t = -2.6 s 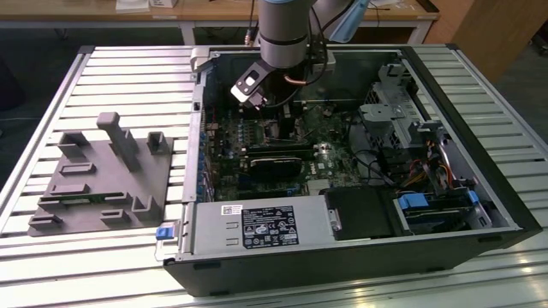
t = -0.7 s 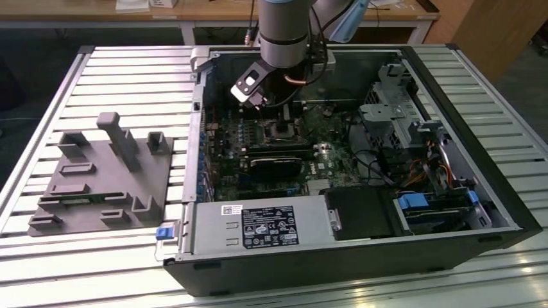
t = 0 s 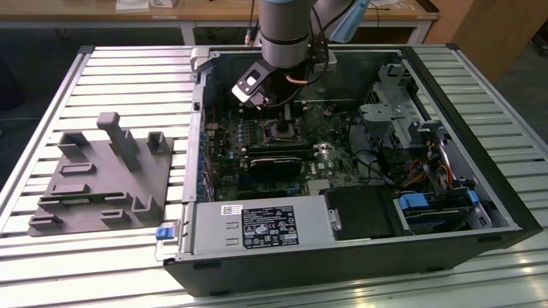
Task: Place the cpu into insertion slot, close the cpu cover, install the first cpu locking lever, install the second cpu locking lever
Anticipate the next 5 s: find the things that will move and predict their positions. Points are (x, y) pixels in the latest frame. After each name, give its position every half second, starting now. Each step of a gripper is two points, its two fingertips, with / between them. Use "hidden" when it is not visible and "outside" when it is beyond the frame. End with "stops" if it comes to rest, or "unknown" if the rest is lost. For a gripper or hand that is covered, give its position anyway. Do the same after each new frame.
gripper: (284, 134)/(284, 133) (284, 134)/(284, 134) (284, 135)/(284, 135) (284, 135)/(284, 135) (284, 135)/(284, 135) (284, 133)/(284, 133) (285, 130)/(285, 129) (285, 125)/(285, 125) (286, 121)/(286, 120) stops

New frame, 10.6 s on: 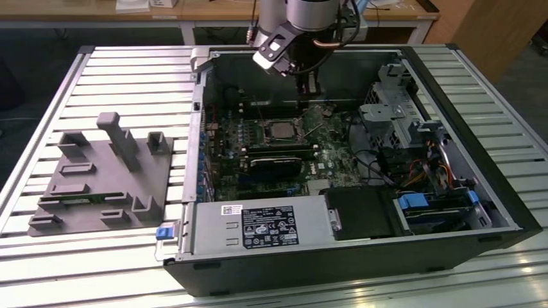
gripper: (303, 113)/(303, 113) (308, 113)/(308, 113) (315, 112)/(315, 112) (323, 112)/(323, 112) (330, 112)/(329, 111) (331, 113)/(331, 113) (332, 116)/(331, 116) (331, 119)/(331, 119) stops

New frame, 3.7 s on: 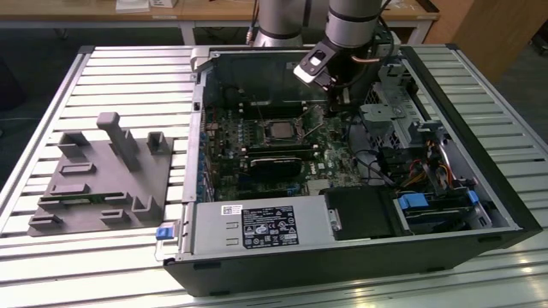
gripper: (330, 120)/(330, 120) (329, 121)/(329, 121) (329, 121)/(329, 121) (329, 120)/(329, 120) (330, 120)/(329, 120) (329, 120)/(329, 120) (327, 120)/(327, 120) (327, 119)/(327, 119) (325, 119)/(325, 119) (321, 119)/(321, 119) (316, 120)/(316, 120)

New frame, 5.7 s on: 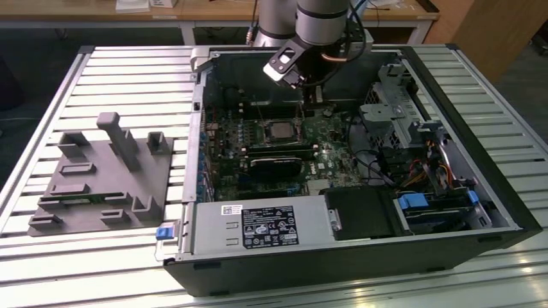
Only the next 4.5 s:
metal CPU socket cover: (300, 116) (289, 123) (283, 129) stops
gripper: (309, 120)/(309, 120) (306, 120)/(306, 120) (303, 121)/(302, 120) (299, 122)/(299, 121) (295, 123)/(295, 123) (291, 125)/(291, 125) (287, 127)/(287, 127) stops

